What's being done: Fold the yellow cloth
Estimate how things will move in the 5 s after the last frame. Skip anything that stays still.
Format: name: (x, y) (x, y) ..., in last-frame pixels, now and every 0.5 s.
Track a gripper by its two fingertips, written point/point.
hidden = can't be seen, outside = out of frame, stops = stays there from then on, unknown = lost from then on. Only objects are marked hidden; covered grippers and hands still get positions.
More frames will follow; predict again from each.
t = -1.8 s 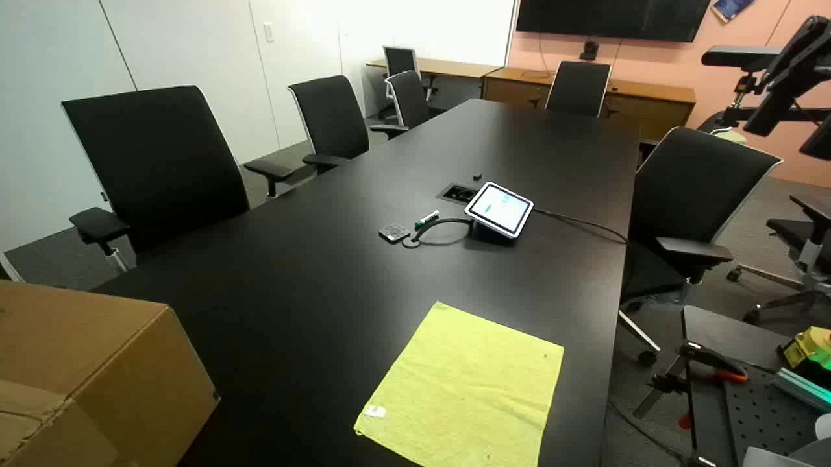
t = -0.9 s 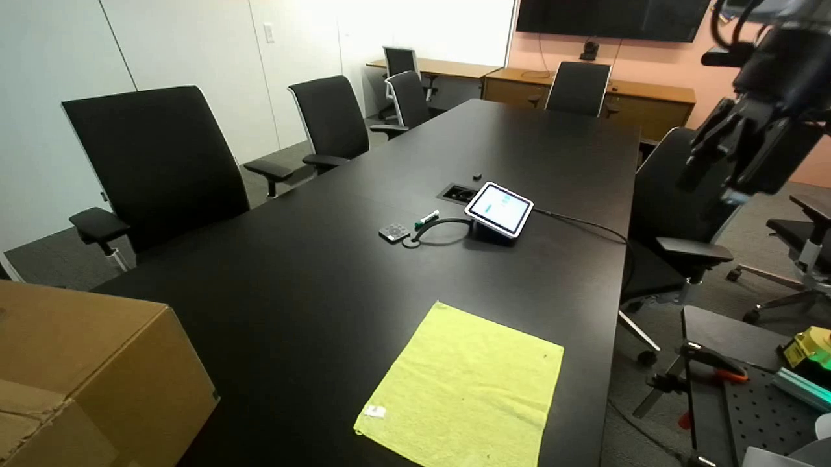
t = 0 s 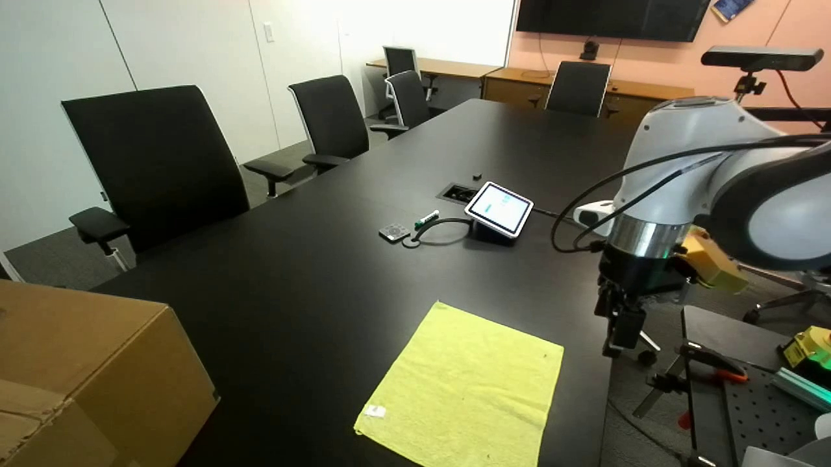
yellow cloth: (469, 394) (469, 394) (469, 394) (469, 394) (469, 394) (468, 393) (468, 392) (474, 390) (492, 385) (493, 382) (482, 380)
gripper: (601, 314)/(609, 351) (568, 337)/(570, 373) (551, 344)/(548, 376) (553, 344)/(549, 374) (552, 350)/(547, 379) (548, 349)/(543, 374) (540, 352)/(538, 362) (547, 357)/(547, 358) (575, 354)/(575, 355) (555, 329)/(555, 331) (507, 292)/(506, 293)

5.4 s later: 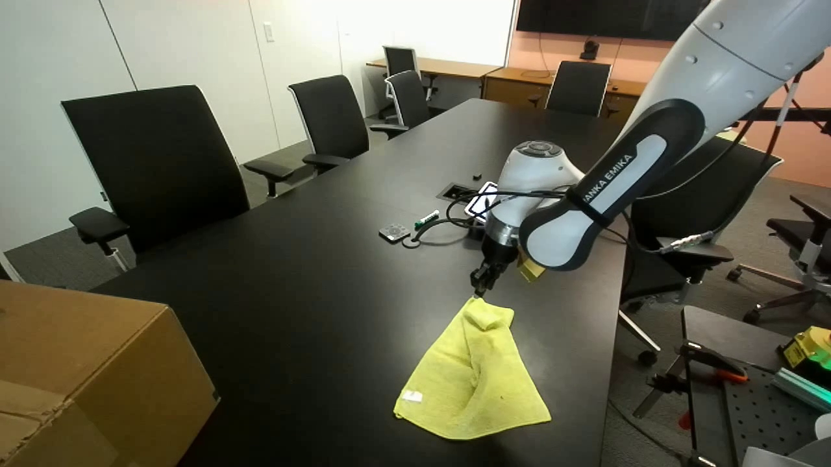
gripper: (487, 287)/(480, 294) (500, 294)/(481, 315) (524, 334)/(510, 368) (532, 374)/(526, 417) (540, 387)/(533, 428) (531, 391)/(524, 431) (530, 388)/(523, 426) (525, 395)/(521, 422) (524, 399)/(523, 403) (540, 385)/(540, 388) (520, 358)/(521, 360)

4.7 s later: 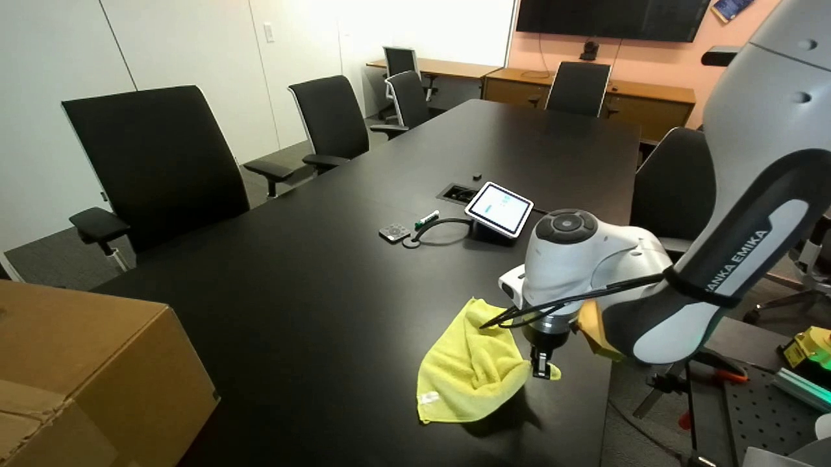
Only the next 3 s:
yellow cloth: (476, 365) (469, 363) (461, 362) (455, 361) stops
gripper: (536, 367)/(536, 370) (502, 360)/(503, 362) (453, 357)/(453, 360) (425, 350)/(423, 358) (415, 324)/(405, 357) (457, 287)/(443, 326) (517, 264)/(505, 301)

